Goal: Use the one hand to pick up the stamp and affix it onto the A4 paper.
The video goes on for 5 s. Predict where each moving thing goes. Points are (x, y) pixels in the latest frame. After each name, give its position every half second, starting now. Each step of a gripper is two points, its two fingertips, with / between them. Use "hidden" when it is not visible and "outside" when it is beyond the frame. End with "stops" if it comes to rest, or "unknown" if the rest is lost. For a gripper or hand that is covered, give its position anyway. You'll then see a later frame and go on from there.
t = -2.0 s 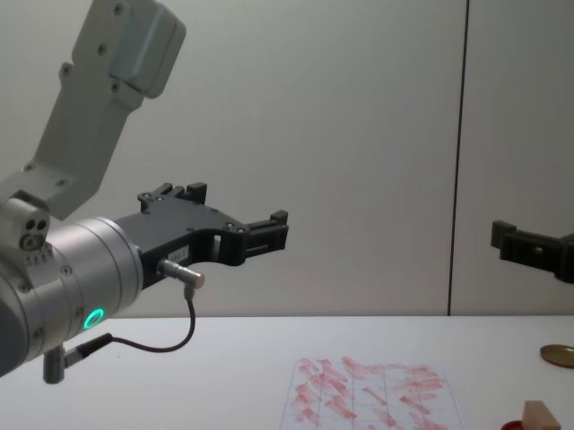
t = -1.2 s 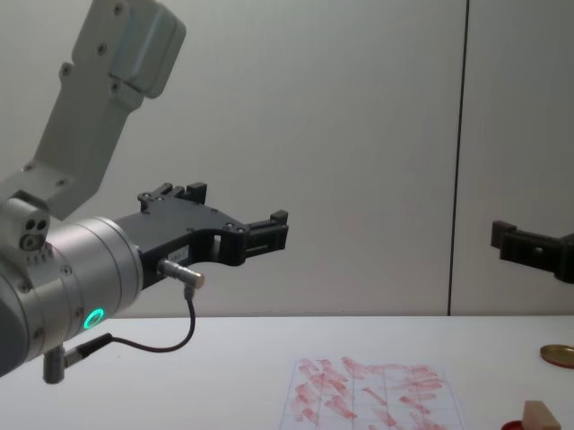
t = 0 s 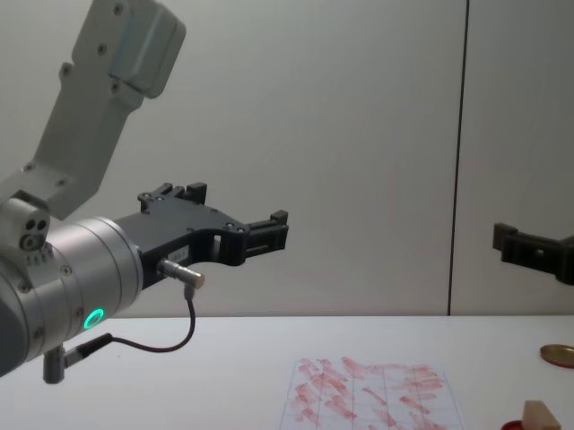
wooden stamp: (541, 425) (541, 425) (541, 425) (541, 425) (541, 425) (541, 425) (541, 425) (543, 424) (544, 412) (542, 401) (539, 412)
right gripper: (500, 236)/(572, 227) (519, 272)/(572, 262) (536, 322)/(572, 309) (538, 360)/(572, 344) (526, 388)/(572, 371) (513, 408)/(572, 396) (519, 418)/(562, 414) (530, 422)/(554, 417) (531, 408)/(555, 405) (528, 397)/(552, 394) (526, 408)/(550, 405)

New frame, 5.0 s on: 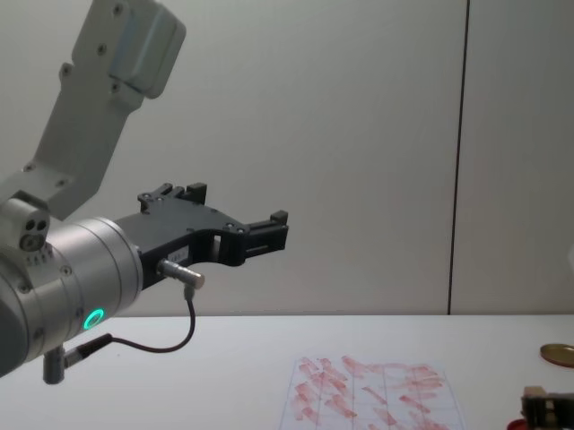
wooden stamp: (539, 412) (535, 423) (533, 428) (532, 427) (531, 420) (508, 329) (462, 323) (431, 384) (423, 422) (419, 428) (417, 428)
red ink pad tin: (537, 428) (536, 428) (534, 428) (533, 428) (532, 428) (524, 428) (523, 428) (523, 428) hidden hidden hidden
right gripper: (526, 408)/(550, 405) (523, 421)/(547, 417) (520, 428)/(545, 425) (519, 427)/(543, 425) (518, 421)/(543, 417) (495, 328)/(518, 324) (448, 323)/(472, 320) (418, 383)/(441, 380) (409, 422)/(433, 420) (406, 428)/(430, 428) (404, 428)/(428, 428)

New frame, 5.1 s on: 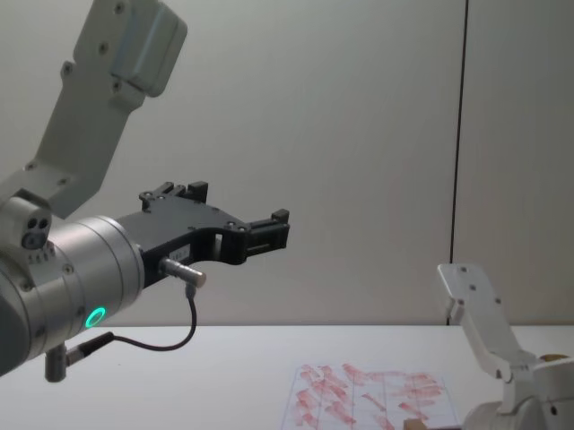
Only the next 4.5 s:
wooden stamp: (417, 428) (418, 428) (418, 428) (416, 406) (429, 322) (486, 324) (522, 360) (533, 399) (536, 419) (537, 420)
right gripper: (404, 428)/(428, 428) (404, 428)/(428, 428) (403, 428)/(428, 428) (402, 406)/(426, 402) (415, 320)/(439, 317) (472, 321)/(495, 319) (507, 357)/(530, 354) (514, 394)/(544, 389) (498, 398)/(551, 391) (483, 383)/(558, 374)

